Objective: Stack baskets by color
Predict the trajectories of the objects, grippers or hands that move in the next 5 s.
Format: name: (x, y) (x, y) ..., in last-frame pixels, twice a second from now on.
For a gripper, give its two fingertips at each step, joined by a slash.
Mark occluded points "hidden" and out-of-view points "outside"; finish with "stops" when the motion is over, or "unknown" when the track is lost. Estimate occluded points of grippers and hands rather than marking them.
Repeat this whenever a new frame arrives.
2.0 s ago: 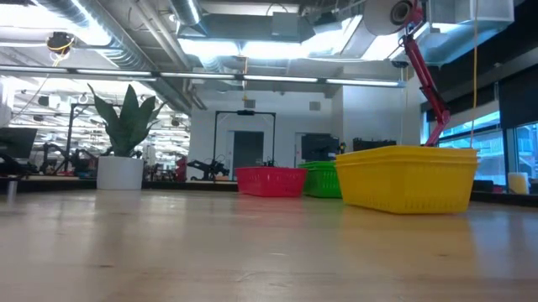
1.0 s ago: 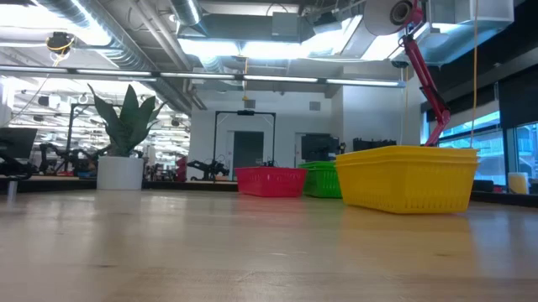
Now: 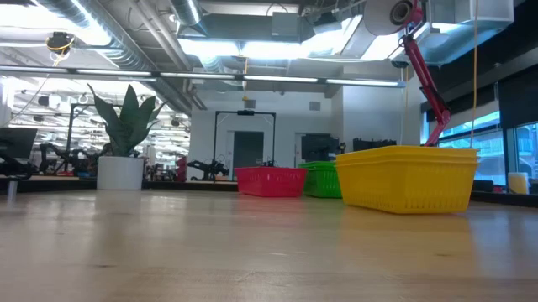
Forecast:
red plastic basket: (271, 181) (271, 181) (271, 181) (271, 181) (271, 181) (271, 181) (269, 181) (263, 181) (257, 181) (254, 181) (251, 181)
red plastic basket: hidden hidden hidden (237, 95) (249, 112) (265, 138) (265, 150) (261, 159) (257, 166) (252, 164) (246, 158)
robot's left gripper: outside outside outside (224, 80)/(224, 80) (275, 101)/(275, 101) (292, 133)/(292, 133) (284, 144)/(284, 144) (278, 153)/(278, 153) (271, 154)/(273, 154) (264, 153)/(264, 153) (256, 145)/(256, 145)

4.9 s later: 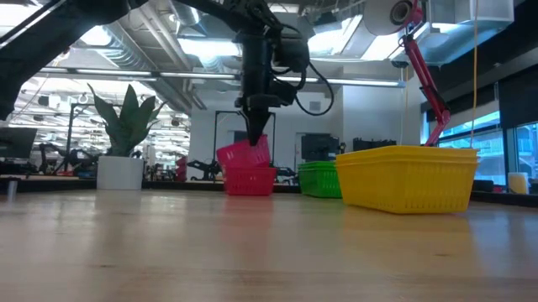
red plastic basket: (244, 156) (252, 163) (255, 177) stops
red plastic basket: hidden hidden hidden hidden hidden hidden hidden hidden hidden (535, 46) (450, 37)
robot's left gripper: (256, 144)/(256, 144) (260, 145)/(261, 146) (254, 135)/(256, 135) (256, 39)/(258, 35) outside outside outside outside outside outside outside
robot's right gripper: outside outside outside outside outside outside outside outside outside outside (434, 38)/(434, 38)

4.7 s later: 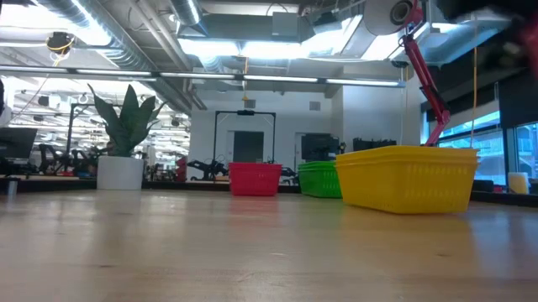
red plastic basket: (535, 46) (377, 29) (299, 59) (295, 60) (293, 60) (293, 58) (289, 53) (285, 48) (281, 44) stops
robot's left gripper: outside outside outside outside (271, 5)/(273, 7) (272, 11)/(274, 14) (272, 23)/(274, 25) (263, 30)/(265, 33) (259, 33)/(259, 33) (247, 45)/(247, 45) (247, 45)/(247, 45)
robot's right gripper: outside (368, 52)/(368, 52) (314, 60)/(314, 60) (314, 58)/(314, 58) (313, 54)/(313, 54) (312, 52)/(312, 52) (310, 44)/(310, 44) (308, 42)/(308, 42) (302, 31)/(305, 32) (297, 5)/(305, 14) outside/(336, 4)

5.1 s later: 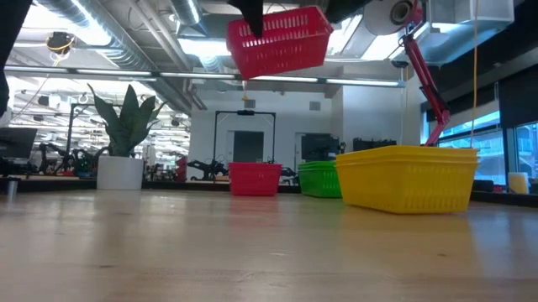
red plastic basket: (279, 42) (279, 32) (268, 16) (255, 45) (257, 79) (264, 118) (256, 119) (248, 118) (246, 132) (246, 143) (248, 150)
robot's left gripper: (248, 42)/(248, 42) (254, 30)/(254, 30) (249, 13)/(249, 13) (226, 36)/(226, 36) (231, 84)/(231, 84) (252, 126)/(252, 126) (233, 123)/(233, 123) (207, 111)/(207, 111) (231, 133)/(231, 133) (227, 145)/(227, 145) (229, 152)/(229, 152)
robot's right gripper: outside/(339, 4) (347, 12)/(351, 18) (363, 20)/(364, 28) outside/(400, 5) outside outside outside outside stops

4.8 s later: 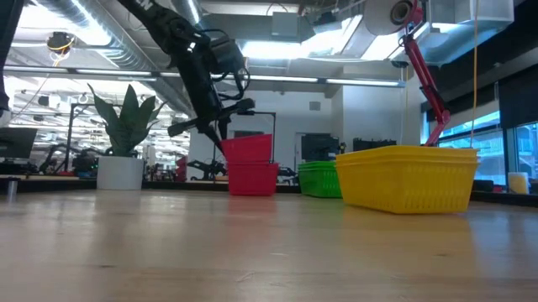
red plastic basket: (247, 150) (248, 149) (250, 167) (250, 174) stops
robot's left gripper: (230, 152)/(230, 152) (230, 152)/(230, 152) (228, 153)/(233, 151) (234, 152)/(236, 151) (242, 111)/(242, 111) (197, 26)/(197, 26) outside outside outside (128, 1)/(128, 1) (139, 37)/(139, 37)

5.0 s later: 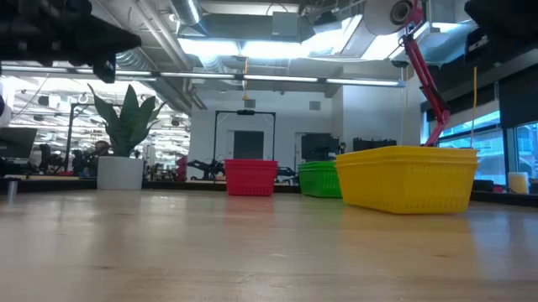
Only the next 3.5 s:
robot's left gripper: (139, 37)/(139, 37) (140, 68)/(140, 68) stops
robot's right gripper: outside (472, 35)/(472, 35) (470, 39)/(468, 40) stops

